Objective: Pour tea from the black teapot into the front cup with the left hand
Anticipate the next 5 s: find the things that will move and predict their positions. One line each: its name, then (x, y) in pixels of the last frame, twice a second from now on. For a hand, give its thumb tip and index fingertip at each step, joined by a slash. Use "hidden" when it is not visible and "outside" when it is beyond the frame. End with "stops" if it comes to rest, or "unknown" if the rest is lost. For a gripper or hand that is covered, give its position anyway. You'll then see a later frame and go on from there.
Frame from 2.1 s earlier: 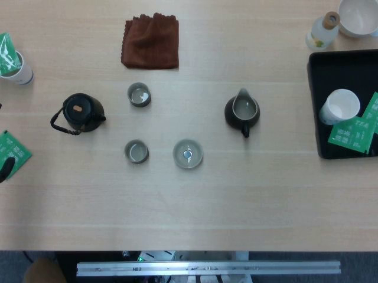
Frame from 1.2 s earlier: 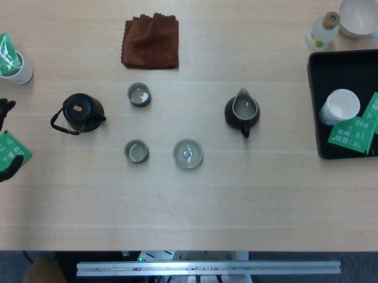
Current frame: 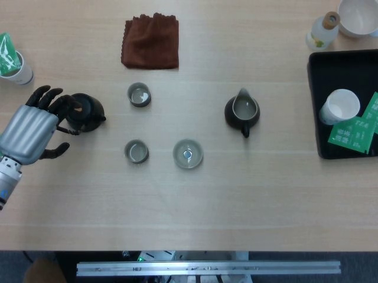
left robot hand: (67, 144)/(80, 106) (66, 144)/(79, 107) (71, 143)/(80, 108) (76, 137)/(84, 102) (80, 126)/(93, 90) (82, 113)/(99, 77) (83, 110)/(98, 77) (108, 106)/(99, 79) (111, 102)/(95, 84) (106, 101)/(91, 86) (93, 103)/(87, 89)

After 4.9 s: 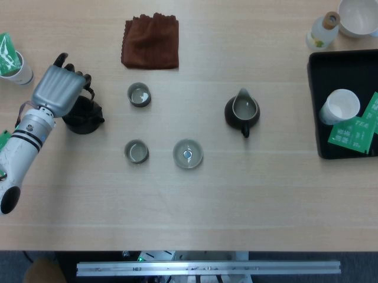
black teapot: (81, 112) (81, 113) (81, 113) (81, 117) (82, 118) (80, 120) (79, 121) (80, 113) (72, 116) (68, 108) (65, 109)
left robot hand: (93, 103)/(87, 88) (90, 101)/(84, 93) (89, 101)/(83, 96) (90, 103)/(87, 97) (91, 104)/(89, 100) (89, 107)/(86, 103) (86, 109)/(83, 104) (84, 104)/(80, 103) (80, 103)/(76, 100) (77, 96)/(70, 93) (89, 99)/(64, 92)

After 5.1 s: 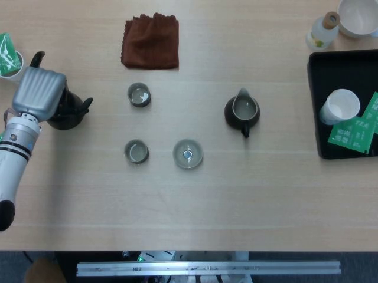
black teapot: (64, 109) (64, 107) (68, 109) (78, 115) (88, 121) (97, 131) (94, 138) (93, 138) (93, 134) (96, 133) (99, 132)
left robot hand: (92, 99)/(63, 91) (80, 90)/(61, 88) (78, 91)/(66, 90) (88, 95)/(77, 96) (103, 106)/(91, 107) (115, 119)/(104, 119) (116, 127)/(105, 127) (116, 129)/(106, 130) (119, 131)/(110, 133) (123, 133)/(114, 135) (126, 135)/(118, 136)

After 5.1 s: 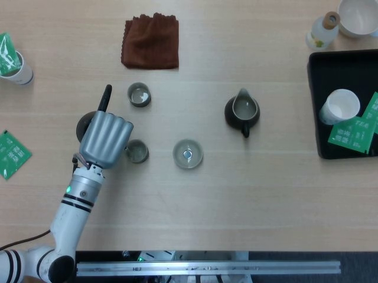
black teapot: (100, 132) (101, 131) (103, 133) (103, 134) (106, 127) (88, 123) (82, 126) (78, 125) stops
left robot hand: (127, 135)/(119, 136) (129, 136)/(120, 137) (130, 134)/(120, 135) (126, 129)/(116, 129) (110, 113)/(103, 114) (91, 106)/(82, 106) (86, 111)/(75, 110) (85, 113)/(75, 109) (76, 115)/(68, 103) (44, 125)/(38, 106) (20, 131)/(12, 116)

